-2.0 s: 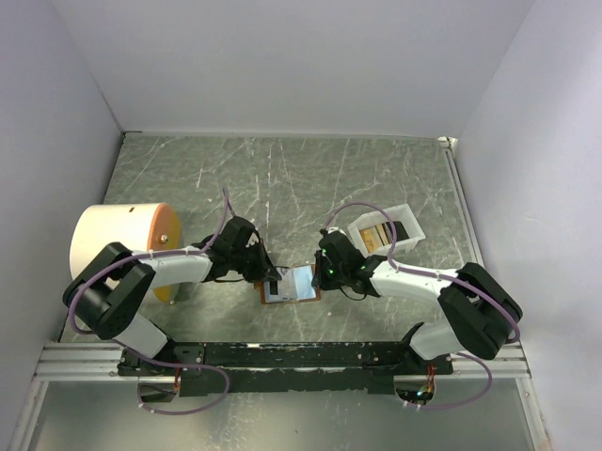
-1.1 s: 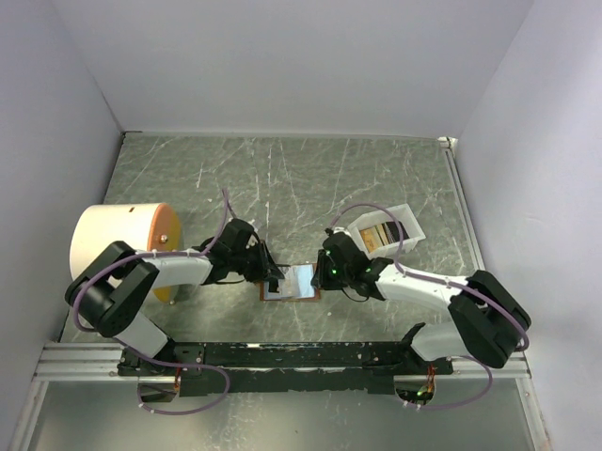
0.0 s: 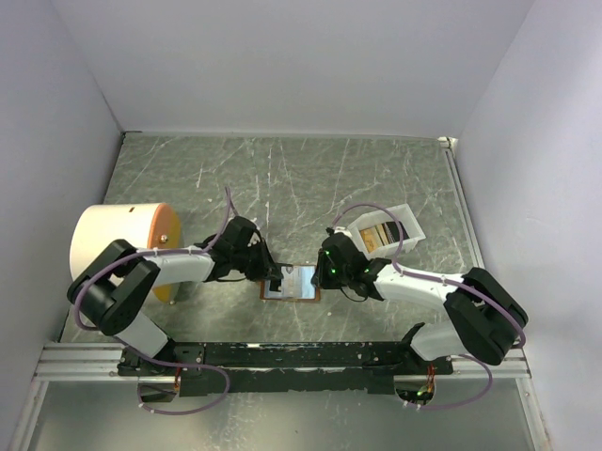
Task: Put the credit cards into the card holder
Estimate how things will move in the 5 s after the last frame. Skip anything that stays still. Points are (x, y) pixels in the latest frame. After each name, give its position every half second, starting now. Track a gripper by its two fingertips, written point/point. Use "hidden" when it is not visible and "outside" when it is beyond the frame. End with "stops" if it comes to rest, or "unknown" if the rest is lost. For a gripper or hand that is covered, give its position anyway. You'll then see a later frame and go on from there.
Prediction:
silver credit card: (292, 282) (297, 282) (302, 283) stops
robot's left gripper: (281, 276)/(282, 276) (289, 277)/(290, 277) (294, 278)/(294, 278) (293, 278)/(297, 277) (291, 272)/(295, 271) (273, 273)/(273, 273) (272, 279)/(272, 279) (275, 279)/(275, 279) (275, 279)/(275, 279) (273, 278)/(273, 278) (276, 275)/(276, 275)
robot's right gripper: (312, 280)/(315, 281) (312, 281)/(315, 281) (312, 281)/(315, 282) (312, 281)/(316, 281) (313, 276)/(318, 276) (292, 269)/(302, 271) (285, 275)/(294, 277) (281, 275)/(287, 276) (284, 276)/(289, 277) (285, 274)/(292, 276) (282, 269)/(289, 271)

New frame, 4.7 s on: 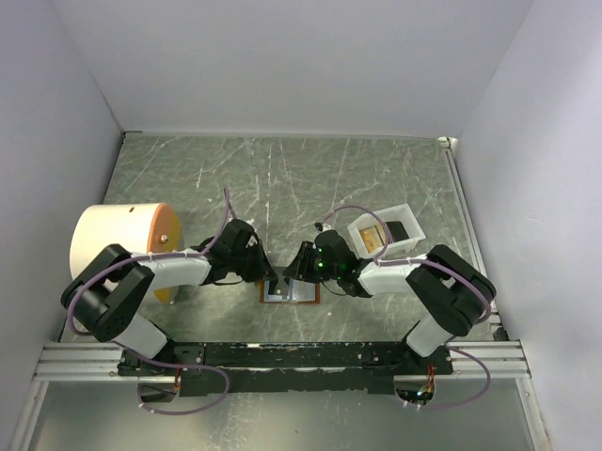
black credit card: (278, 281) (278, 279) (279, 278) (281, 278) (282, 275) (285, 273) (290, 272) (299, 271) (309, 270) (316, 276) (317, 275)
robot's left gripper: (275, 276)/(275, 276) (271, 277)/(271, 277) (266, 285)/(269, 284) (270, 285)/(272, 284) (273, 283)/(273, 283) (274, 281)/(274, 281) (272, 281)/(272, 281) (272, 280)/(272, 280) (271, 280)/(274, 279) (279, 281)/(283, 279) (293, 273)/(296, 271)
robot's right gripper: (284, 272)/(291, 274) (282, 268)/(289, 270) (282, 268)/(290, 269) (283, 268)/(290, 269) (285, 267)/(287, 268) (285, 269)/(287, 269) (291, 265)/(291, 266) (301, 268)/(302, 268) (312, 263)/(313, 263) (320, 271)/(321, 271) (318, 271)/(319, 271)

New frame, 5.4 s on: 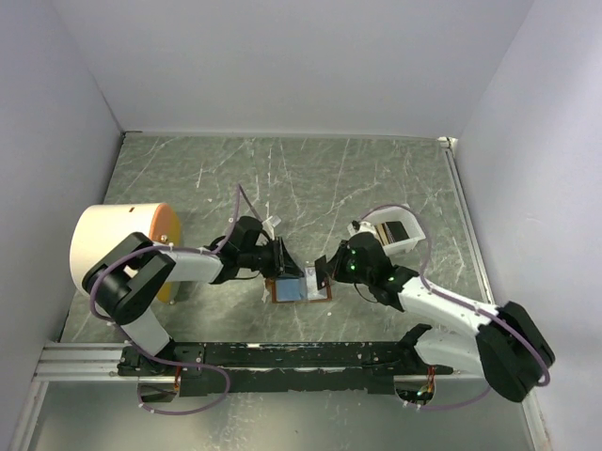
black credit card: (322, 272) (335, 270) (328, 267) (317, 276) (307, 283) (305, 281) (304, 280) (303, 280) stops
robot's left gripper: (300, 276)/(303, 275) (312, 275)/(316, 274) (301, 265)/(301, 265) (281, 274)/(281, 274) (272, 282)/(273, 281) stops
robot's right gripper: (324, 267)/(325, 267) (338, 265)/(339, 265) (333, 262)/(334, 262) (316, 276)/(317, 276) (309, 278)/(310, 278) (310, 273)/(310, 274) (307, 275)/(307, 275) (305, 273)/(305, 273) stops

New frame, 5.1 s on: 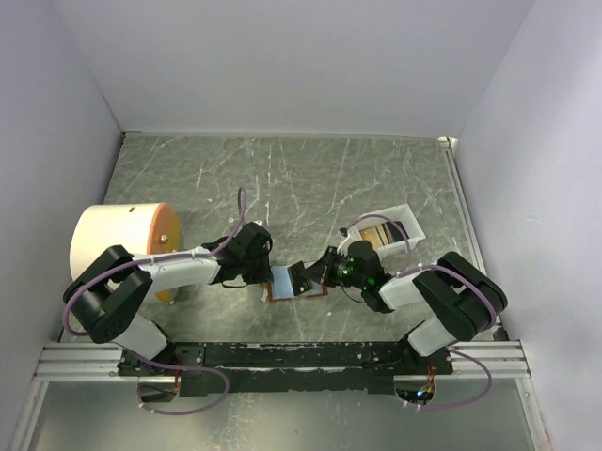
black credit card: (299, 278) (301, 280) (301, 281) (301, 280) (301, 280) (301, 281) (295, 280) (291, 281) (290, 281) (288, 281) (284, 280)
robot's right gripper: (302, 272)/(302, 272) (304, 275)/(304, 275) (304, 274)/(305, 274) (302, 274)/(302, 275) (302, 273)/(307, 275) (307, 275)/(315, 277) (296, 277)/(304, 278) (287, 276)/(295, 277) (291, 273)/(300, 274) stops

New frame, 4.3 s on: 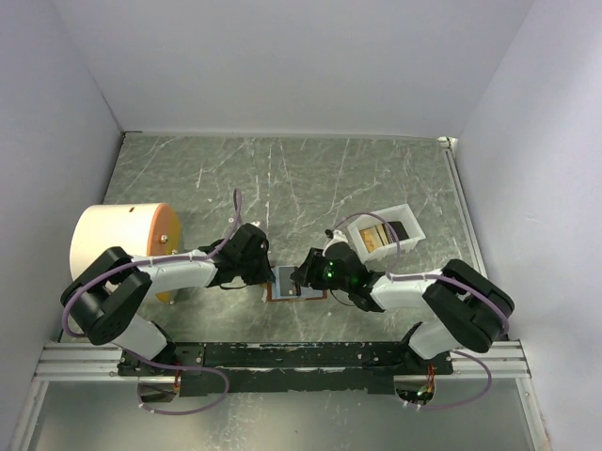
brown card holder with clear sleeves: (296, 283) (291, 283) (283, 283) (269, 282) (257, 282) (255, 282) (265, 280) (274, 278) stops
black credit card: (290, 282) (285, 280) (281, 279) hidden (242, 285) (242, 284) (253, 281) (262, 277) stops
silver credit card: (310, 282) (304, 282) (297, 282) (282, 280) (269, 279) (267, 278) (278, 277) (286, 276) stops
robot's left gripper: (274, 280)/(274, 280) (274, 280)/(274, 280) (263, 271)/(274, 270) (248, 267)/(262, 265) (240, 265)/(250, 264) (226, 278)/(240, 275) (241, 277)/(251, 275) (250, 266)/(263, 264) (249, 253)/(275, 256) (250, 254)/(275, 261) (247, 256)/(273, 266)
robot's right gripper: (292, 276)/(301, 277) (290, 278)/(296, 279) (296, 253)/(308, 253) (329, 226)/(344, 226) (301, 249)/(312, 248) (308, 230)/(321, 230) (347, 223)/(362, 222) (373, 224)/(388, 222) (380, 233)/(395, 230) (378, 231)/(393, 228) (383, 231)/(399, 227)

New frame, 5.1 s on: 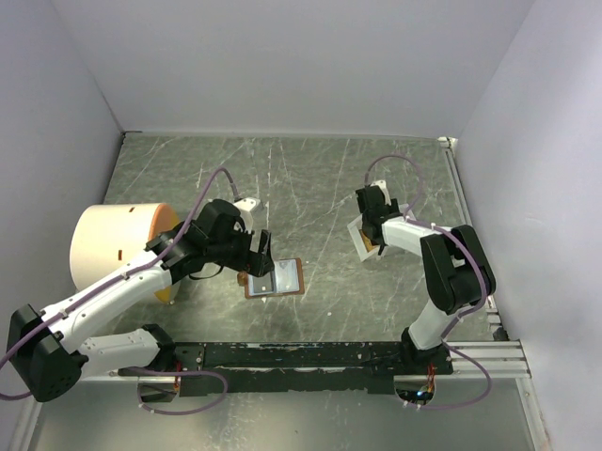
robot's left gripper: (246, 257)/(273, 266) (246, 257)/(273, 266) (246, 257)/(273, 267) (246, 257)/(273, 267) (246, 257)/(273, 267) (246, 256)/(273, 266) (243, 254)/(269, 262) (241, 252)/(268, 260) (240, 251)/(266, 258) (233, 246)/(260, 251) (226, 243)/(254, 247)
robot's right gripper: (384, 231)/(398, 228) (389, 226)/(391, 226) (382, 229)/(396, 226) (389, 228)/(392, 227) (391, 220)/(392, 220) (399, 217)/(400, 217) (401, 212)/(402, 212) (396, 227)/(397, 227) (384, 224)/(395, 224) (392, 231)/(403, 243) (397, 238)/(408, 253)

